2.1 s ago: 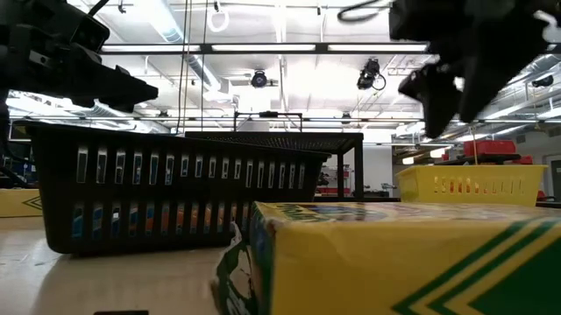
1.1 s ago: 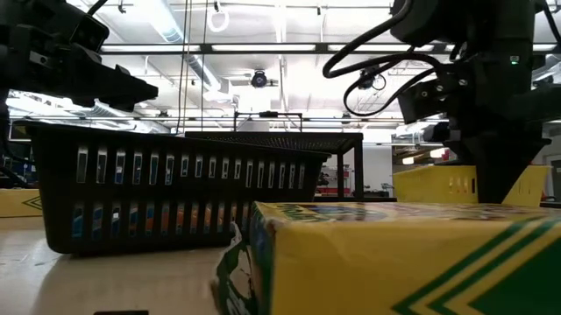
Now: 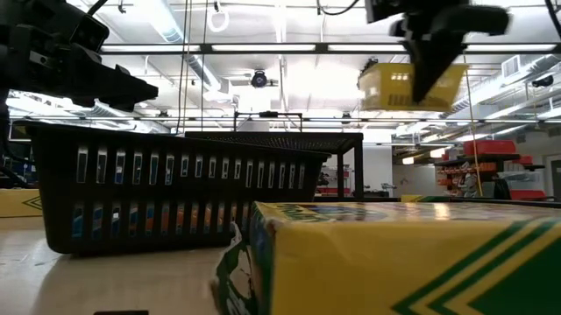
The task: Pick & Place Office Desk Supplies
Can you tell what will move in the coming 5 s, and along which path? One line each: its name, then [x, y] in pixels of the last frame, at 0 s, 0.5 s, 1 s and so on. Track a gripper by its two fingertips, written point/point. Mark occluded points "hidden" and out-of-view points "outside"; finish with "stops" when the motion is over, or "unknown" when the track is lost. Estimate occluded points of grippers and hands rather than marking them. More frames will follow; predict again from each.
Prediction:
yellow plastic basket: [412, 88] [351, 94] [332, 107] [291, 102] [281, 111] [287, 112] [285, 113] stops
robot's right gripper: [418, 100]/[418, 100] [348, 103]/[348, 103] [338, 113]/[338, 113] [287, 106]/[287, 106] [284, 115]/[284, 115] [287, 115]/[287, 115] [285, 115]/[285, 115] [291, 130]/[290, 130] [290, 129]/[285, 129] [286, 126]/[281, 122] [281, 91]/[278, 88]

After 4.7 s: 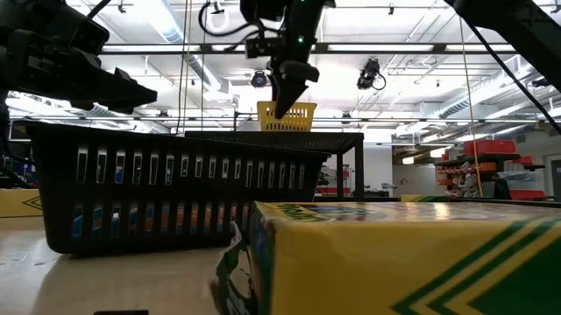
black plastic basket: [174, 189] [174, 189] [174, 189] [174, 189] [174, 189] [179, 189] [193, 190] [212, 189] [249, 187] stops
robot's right gripper: [281, 118]/[277, 114] [295, 61]/[291, 61] [364, 19]/[349, 34] [409, 90]/[374, 107] [369, 34]/[328, 61] [320, 107]/[282, 116] [310, 179]/[282, 169] [311, 178]/[302, 172] [338, 171]/[331, 164] [363, 162]/[346, 153] [256, 96]/[256, 113]

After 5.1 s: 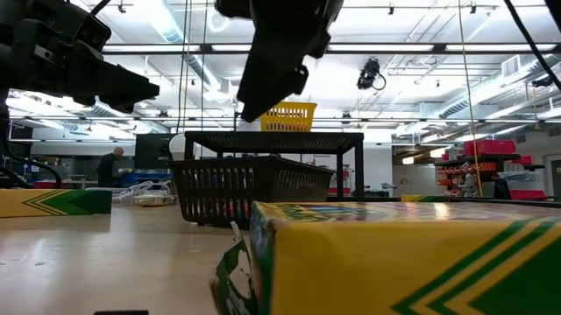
black plastic basket: [251, 191] [251, 191] [251, 191] [275, 190] [327, 189] [307, 171] [269, 150] [262, 179] [263, 192] stops
robot's left gripper: [159, 91]/[147, 83] [159, 91]/[147, 84] [159, 90]/[147, 83] [159, 90]/[147, 83] [159, 90]/[147, 83] [159, 91]/[147, 83] [159, 90]/[147, 81] [155, 105]/[137, 85] [179, 109]/[152, 100] [213, 153]/[178, 171] [224, 166]/[188, 183]
robot's right gripper: [245, 99]/[248, 116] [224, 102]/[229, 123] [253, 171]/[253, 175] [266, 195]/[265, 193] [348, 200]/[345, 199] [367, 154]/[365, 153] [304, 147]/[301, 146] [291, 151]/[275, 145] [333, 155]/[306, 142] [377, 151]/[349, 140] [334, 16]/[308, 36]

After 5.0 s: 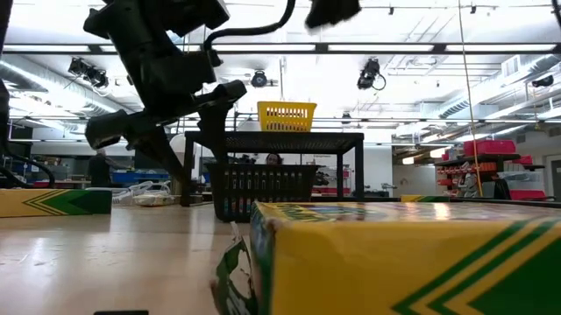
black plastic basket: [263, 192] [261, 192] [254, 189] [219, 168] [167, 115] [174, 114] [197, 92] [202, 106] [211, 112] [222, 113] [222, 116]
robot's left gripper: [224, 166]/[188, 183] [229, 181]/[193, 198] [221, 199]/[220, 199] [177, 186]/[177, 186] [131, 135]/[131, 135] [153, 122]/[153, 122] [174, 109]/[173, 109] [182, 118]/[182, 118] [192, 125]/[192, 125] [200, 133]/[200, 133] [203, 133]/[201, 134]
robot's right gripper: [334, 16]/[308, 36] [398, 0]/[382, 17] [428, 44]/[408, 57] [432, 51]/[412, 62] [432, 49]/[412, 61] stops

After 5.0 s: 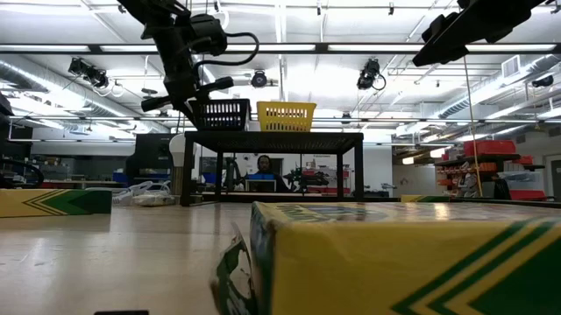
robot's left gripper: [203, 133]/[201, 134] [206, 133]/[198, 135] [213, 122]/[201, 126] [209, 108]/[196, 112] [209, 97]/[199, 101] [226, 36]/[220, 31] [184, 23]/[182, 17] [172, 62]/[172, 58] [172, 73]/[172, 69] stops
robot's right gripper: [435, 47]/[415, 61] [435, 47]/[414, 61] [435, 47]/[414, 61] [435, 46]/[414, 61] [418, 31]/[399, 46] [378, 49]/[365, 57] [351, 21]/[343, 32] [319, 66]/[319, 66] [326, 96]/[326, 96] [325, 127]/[325, 127] [314, 125]/[314, 125]

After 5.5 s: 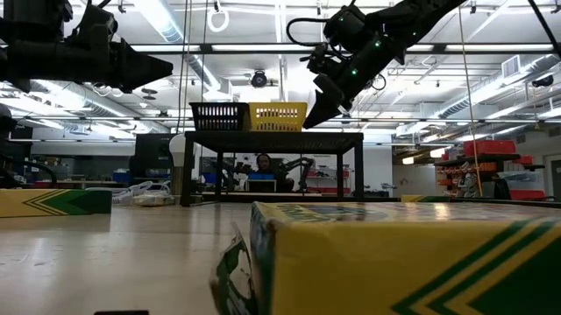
black mesh shelf: [273, 166] [273, 166] [273, 166] [279, 166] [285, 166] stops
robot's left gripper: [172, 72]/[172, 68] [172, 72]/[172, 69] [172, 72]/[172, 68] [172, 73]/[172, 69] [172, 73]/[172, 70] [172, 73]/[172, 70] [172, 73]/[172, 70] [172, 74]/[172, 70] [172, 77]/[172, 73] [173, 85]/[174, 83] [174, 85]/[174, 83]
robot's right gripper: [305, 126]/[305, 126] [306, 126]/[306, 126] [306, 128]/[306, 128] [308, 133]/[308, 133] [330, 133]/[330, 133] [319, 125]/[319, 125] [311, 122]/[311, 122] [341, 132]/[341, 132] [387, 130]/[387, 130] [431, 82]/[399, 107] [466, 69]/[386, 130]

